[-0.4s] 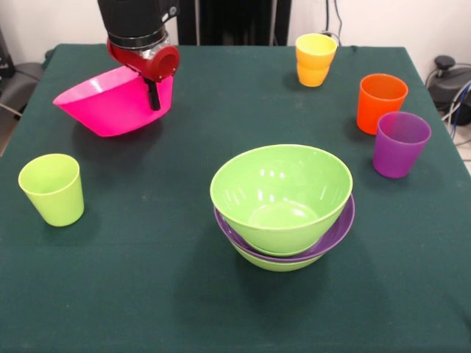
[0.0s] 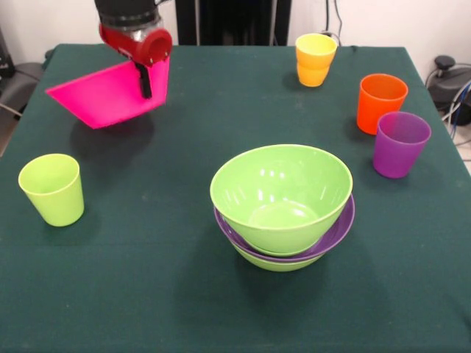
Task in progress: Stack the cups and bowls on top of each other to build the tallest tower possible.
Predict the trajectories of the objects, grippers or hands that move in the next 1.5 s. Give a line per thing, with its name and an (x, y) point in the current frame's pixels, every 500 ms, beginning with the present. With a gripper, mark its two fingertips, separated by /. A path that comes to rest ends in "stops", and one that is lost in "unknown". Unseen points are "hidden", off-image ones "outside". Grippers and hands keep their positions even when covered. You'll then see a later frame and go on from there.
pink bowl: (112, 90) (101, 44) (104, 9) (127, 2)
gripper: (146, 100)/(146, 100) (128, 51)/(128, 51) outside outside

